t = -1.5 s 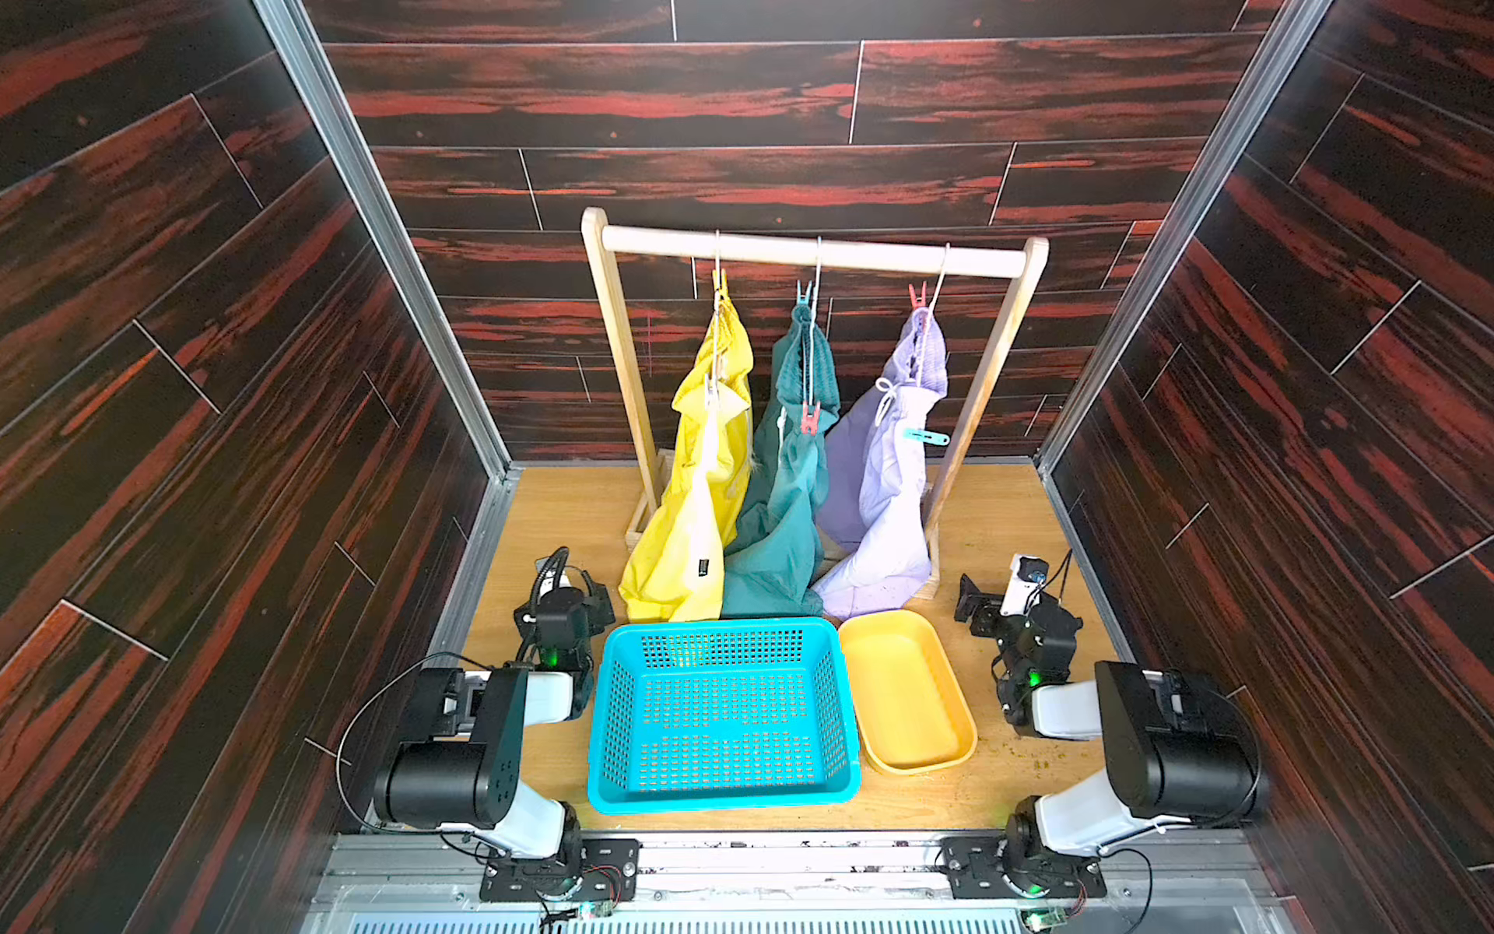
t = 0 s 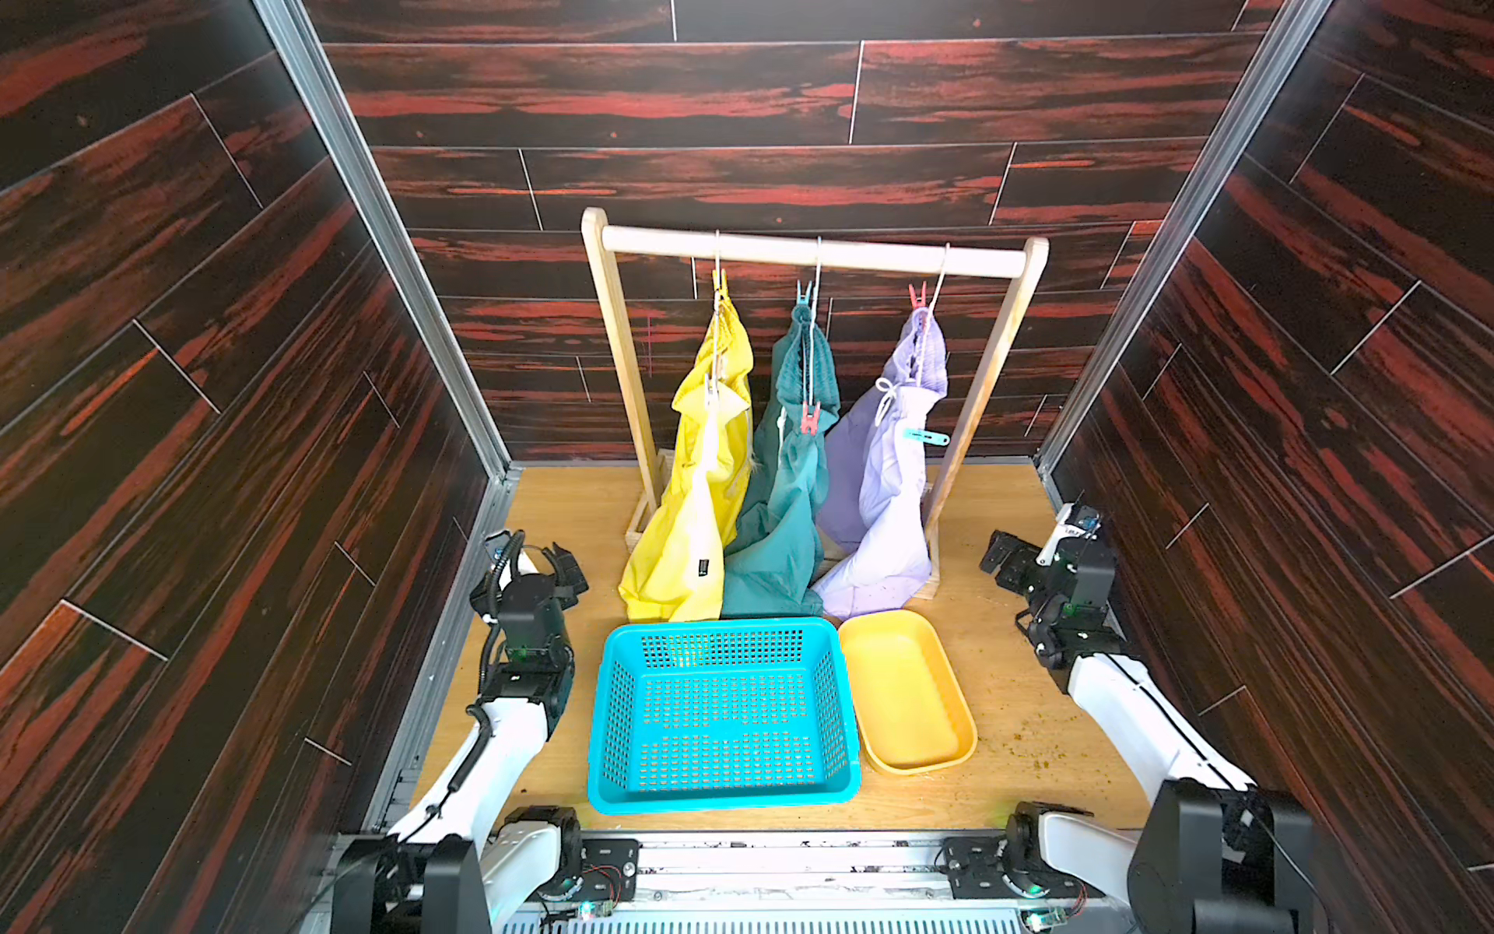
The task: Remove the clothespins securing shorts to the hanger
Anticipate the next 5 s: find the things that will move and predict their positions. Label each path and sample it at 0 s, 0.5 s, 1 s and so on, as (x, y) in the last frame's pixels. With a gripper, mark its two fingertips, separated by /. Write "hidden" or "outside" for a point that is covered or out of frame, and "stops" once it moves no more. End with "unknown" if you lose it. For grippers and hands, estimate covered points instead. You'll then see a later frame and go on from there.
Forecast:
white wire hanger: (717, 322) (717, 322) (717, 322) (717, 322) (717, 322) (717, 322) (705, 319) (696, 321) (684, 336) (677, 383) (635, 406)
yellow clothespin: (719, 285) (719, 285) (719, 285) (719, 285) (719, 285) (719, 285) (718, 279) (714, 272) (707, 269) (714, 306) (679, 301)
white clothespin: (712, 399) (712, 399) (712, 399) (712, 399) hidden hidden hidden hidden hidden (647, 479) (593, 523)
robot's left gripper: (493, 573)/(555, 546) (501, 529)/(565, 511) (555, 482)/(624, 479) (619, 415)/(689, 424) (674, 415)/(742, 430) (678, 430)/(729, 438) (698, 428)/(701, 429) (683, 416)/(687, 417) (668, 450)/(672, 451) (650, 502)/(654, 503) (608, 541)/(612, 543)
robot's right gripper: (995, 533)/(1051, 557) (971, 519)/(1020, 535) (957, 496)/(1004, 497) (937, 493)/(984, 481) (926, 501)/(976, 488) (924, 506)/(975, 492) (923, 507)/(973, 492) (916, 518)/(966, 505) (906, 525)/(953, 510) (887, 529)/(931, 508) (850, 533)/(893, 508)

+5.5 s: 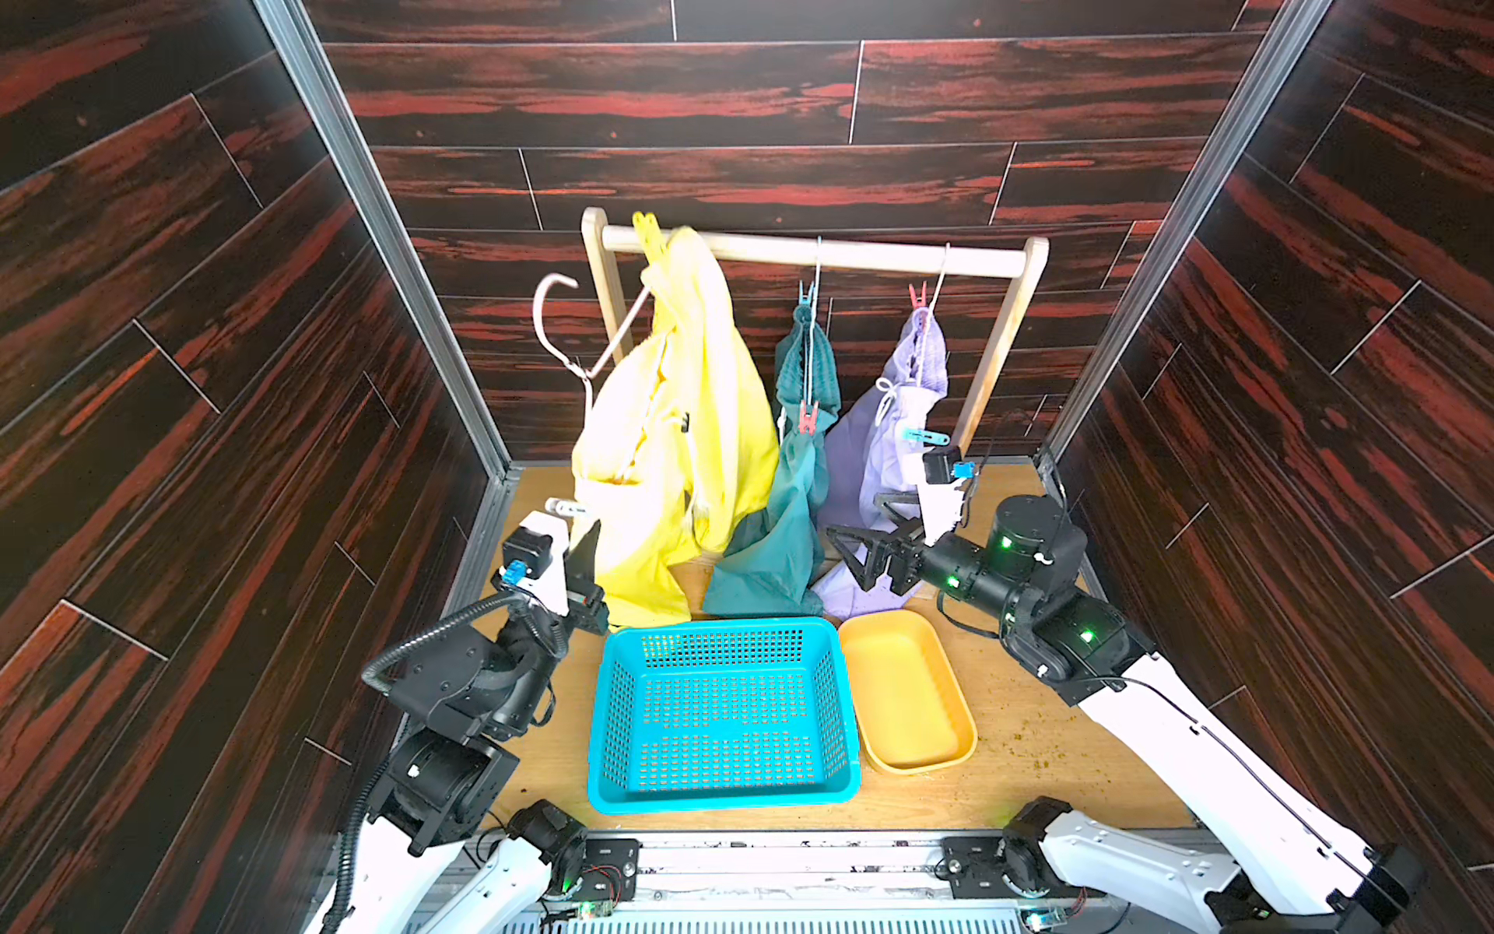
yellow shorts: (675, 439) (671, 384) (674, 379) (690, 440) (675, 483) (672, 531) (704, 568) (696, 594) (682, 627) (714, 652) (731, 661)
white wire hanger: (598, 367) (566, 314) (512, 341) (533, 395) (549, 423) (588, 452) (665, 482) (631, 522) (598, 565) (694, 554) (744, 539)
yellow clothespin: (649, 238) (641, 118) (610, 77) (640, 170) (655, 231) (695, 297) (773, 367) (757, 384) (740, 409) (807, 463) (834, 480)
white clothespin: (565, 507) (530, 479) (480, 524) (497, 567) (504, 587) (525, 602) (581, 611) (544, 662) (508, 709) (602, 662) (660, 616)
robot's left gripper: (594, 520)/(599, 521) (576, 477)/(582, 479) (557, 506)/(562, 509) (568, 554)/(573, 557) (576, 582)/(581, 586) (573, 605)/(578, 608) (629, 630)/(633, 633) (609, 679)/(612, 684) (577, 726)/(579, 731) (643, 694)/(646, 697) (682, 655)/(685, 658)
robot's right gripper: (826, 529)/(873, 500) (827, 509)/(878, 477) (843, 447)/(904, 417) (805, 437)/(854, 399) (737, 494)/(765, 443) (670, 558)/(693, 503) (692, 622)/(720, 577) (651, 692)/(678, 626) (631, 720)/(662, 648) (694, 694)/(732, 652) (739, 683)/(772, 659)

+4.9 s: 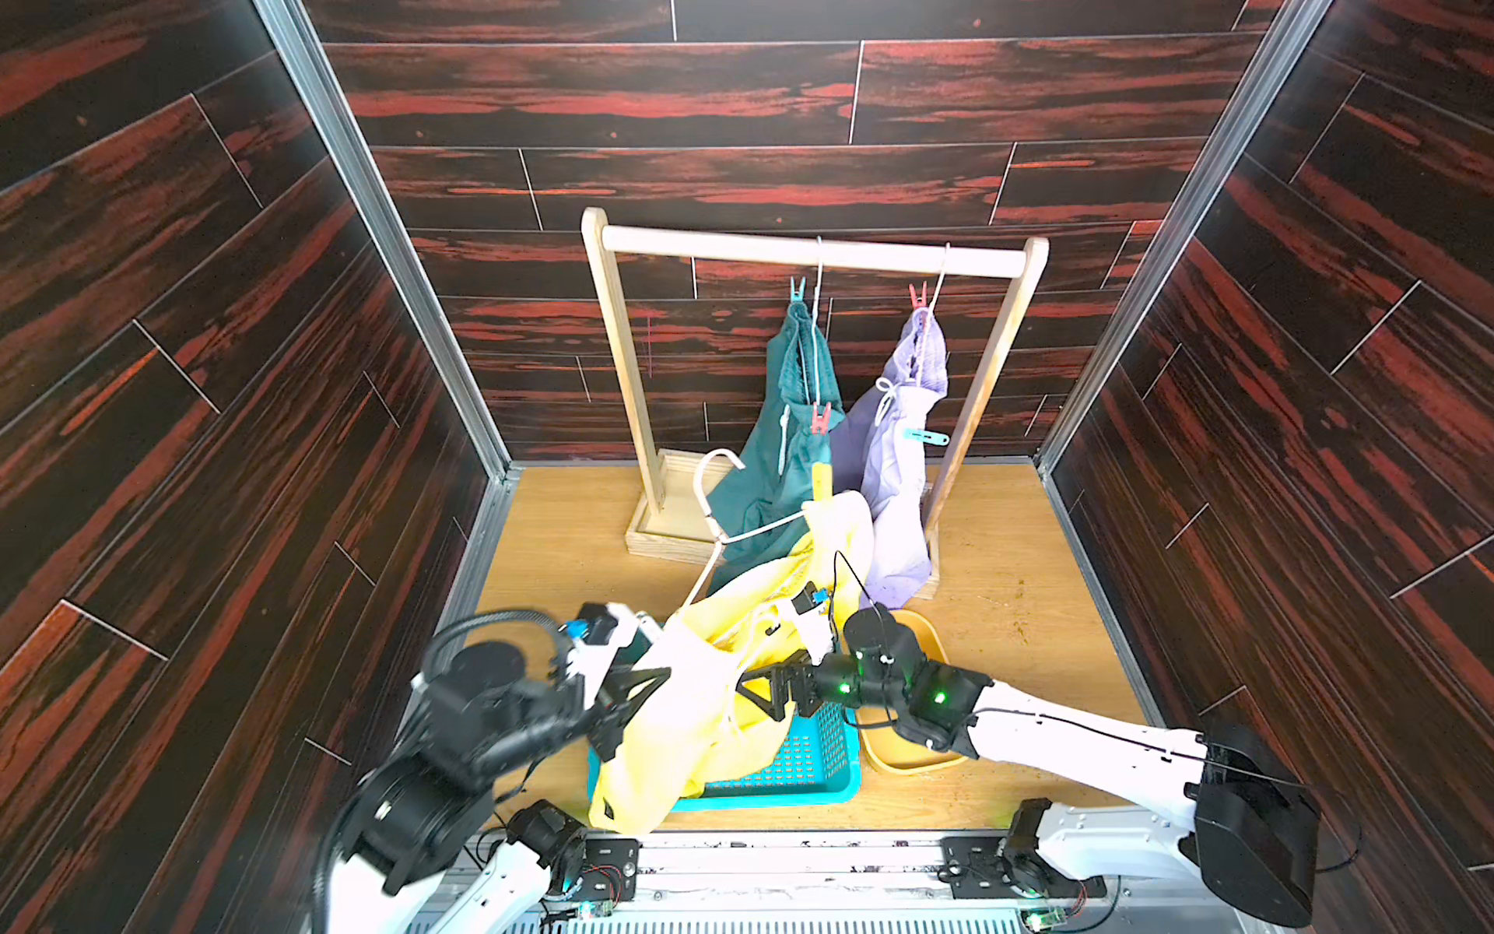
yellow shorts: (724, 663) (750, 653) (743, 646) (738, 631) (742, 625) (752, 626) (762, 630) (769, 636) stops
white wire hanger: (733, 549) (775, 509) (760, 495) (734, 478) (727, 477) (735, 488) (749, 500) (766, 508) (780, 514) stops
yellow clothespin: (822, 483) (869, 468) (855, 456) (828, 430) (823, 420) (842, 423) (865, 434) (885, 451) (902, 465) (909, 469) (916, 470)
white clothespin: (649, 628) (690, 575) (672, 559) (650, 554) (643, 557) (645, 573) (652, 583) (666, 581) stops
robot's left gripper: (670, 668)/(672, 671) (710, 612)/(713, 615) (681, 593)/(683, 596) (662, 587)/(665, 590) (656, 589)/(659, 592) (655, 591)/(658, 594) (670, 621)/(672, 624) (684, 619)/(686, 623) stops
robot's right gripper: (732, 683)/(766, 657) (770, 694)/(804, 674) (829, 640)/(871, 610) (845, 542)/(888, 509) (904, 552)/(973, 524) (1006, 541)/(1091, 525) (888, 495)/(940, 448) (947, 422)/(948, 391) (942, 434)/(939, 403) (918, 447)/(912, 419) (900, 455)/(893, 432)

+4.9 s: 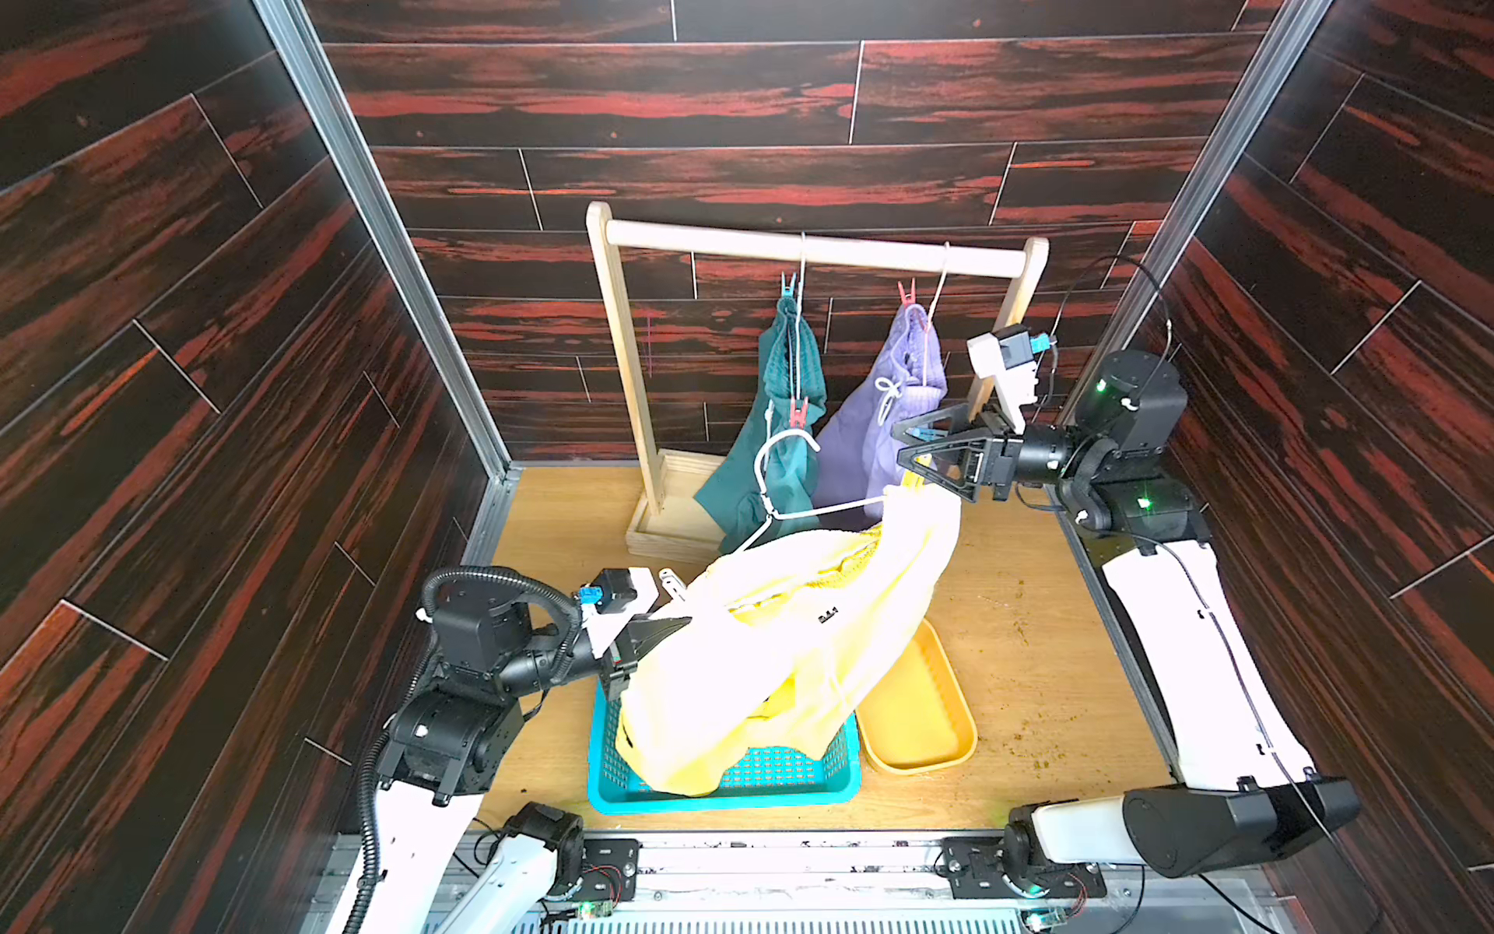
yellow shorts: (780, 640) (782, 637) (782, 637) (777, 632) (772, 627) (766, 625) (754, 633) stops
white wire hanger: (784, 521) (784, 516) (784, 516) (770, 509) (756, 503) (743, 500) (737, 513) stops
yellow clothespin: (915, 472) (917, 465) (915, 465) (932, 502) (948, 540) (958, 577) (940, 614) (913, 651) (889, 663) (876, 681) (871, 689)
white clothespin: (675, 586) (675, 581) (675, 581) (666, 582) (658, 583) (650, 586) (643, 596) stops
robot's left gripper: (689, 612)/(691, 617) (689, 609)/(691, 614) (691, 610)/(693, 615) (689, 614)/(690, 619) (674, 602)/(676, 606) (670, 610)/(672, 614) (661, 621)/(664, 625) stops
robot's right gripper: (900, 455)/(894, 430) (895, 451)/(892, 444) (894, 449)/(892, 443) (907, 421)/(909, 415) (968, 453)/(975, 449) (938, 563)/(944, 564) (920, 596)/(927, 597) (901, 635)/(906, 637) (883, 642)/(889, 643) (862, 646)/(892, 652) (882, 569)/(921, 560)

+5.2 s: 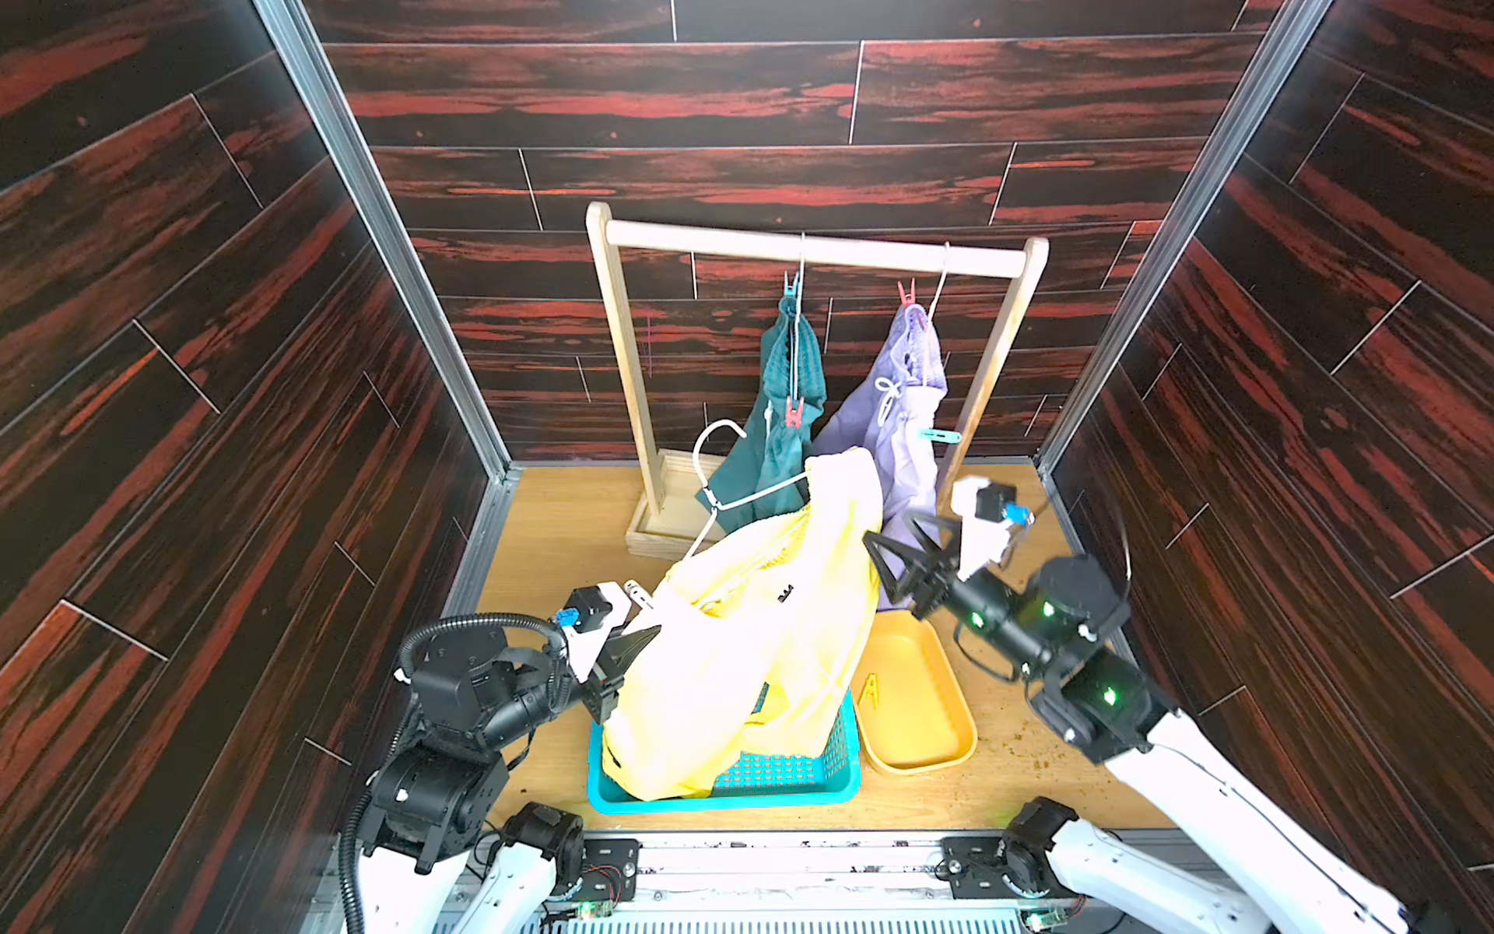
yellow shorts: (745, 635) (745, 635) (747, 637) (747, 637) (747, 654) (745, 677) (746, 669) (746, 661) (747, 656) (747, 656) (736, 662)
white wire hanger: (728, 514) (728, 514) (734, 514) (735, 514) (742, 514) (740, 556) (753, 549) (765, 541) (772, 536) (769, 533) (751, 542)
white clothespin: (640, 595) (640, 595) (645, 595) (647, 593) (649, 586) (649, 616) (658, 605) (667, 593) (670, 585) (664, 584) (607, 576)
robot's left gripper: (657, 622)/(660, 625) (659, 622)/(662, 626) (664, 621)/(666, 624) (665, 621)/(667, 624) (649, 597)/(676, 630) (619, 560)/(675, 614) (657, 546)/(698, 591) (666, 559)/(704, 602) (681, 563)/(700, 586) (675, 571)/(679, 575) (600, 548)/(606, 550)
robot's right gripper: (863, 535)/(901, 515) (765, 500)/(795, 462) (709, 491)/(739, 447) (694, 492)/(716, 459) (703, 490)/(706, 486) (699, 530)/(701, 527) (716, 505)/(718, 502) (740, 507)/(742, 503) (740, 505)/(743, 502) (738, 502)/(740, 499) (720, 509)/(722, 506)

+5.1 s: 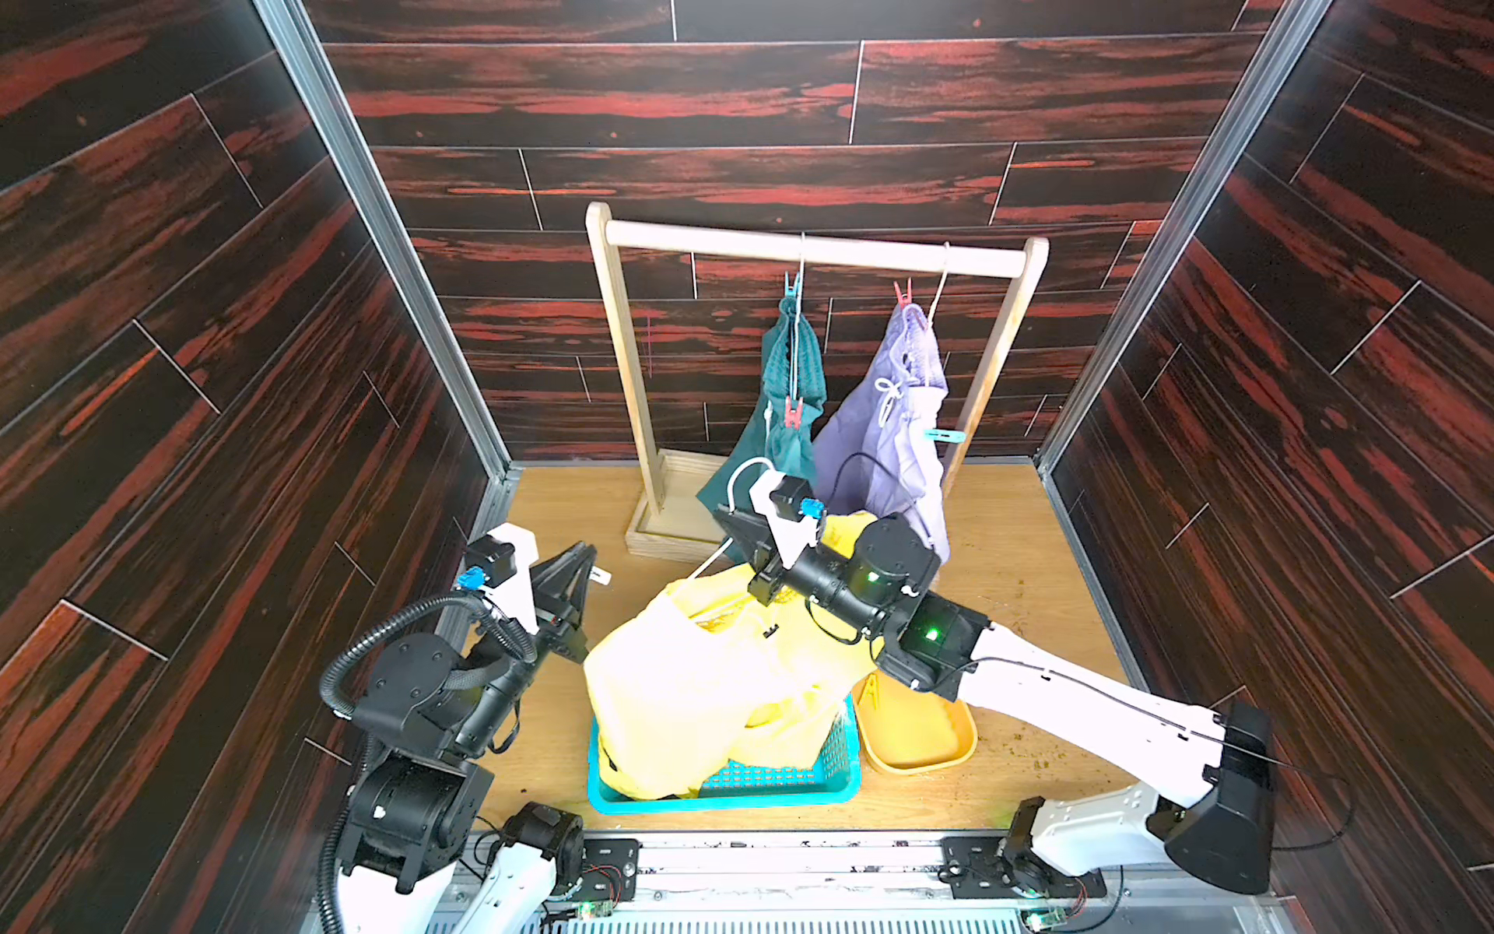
yellow shorts: (733, 663) (724, 684) (715, 705) (717, 706) (719, 698) stops
white wire hanger: (747, 544) (731, 574) (714, 603) (707, 618) (707, 626) stops
white clothespin: (593, 574) (610, 568) (628, 561) (640, 565) (679, 551) (754, 551) (768, 542) stops
robot's left gripper: (589, 545)/(595, 547) (591, 539)/(598, 541) (625, 532)/(631, 534) (629, 539)/(633, 541) (675, 524)/(678, 525) (754, 525)/(757, 525) (771, 515)/(773, 516) stops
robot's right gripper: (714, 513)/(717, 510) (697, 541)/(699, 538) (688, 573)/(691, 571) (679, 593)/(683, 590) (718, 605)/(746, 585) (791, 564)/(798, 540) (789, 561)/(793, 545) (779, 556)/(786, 545) (771, 543)/(775, 535) stops

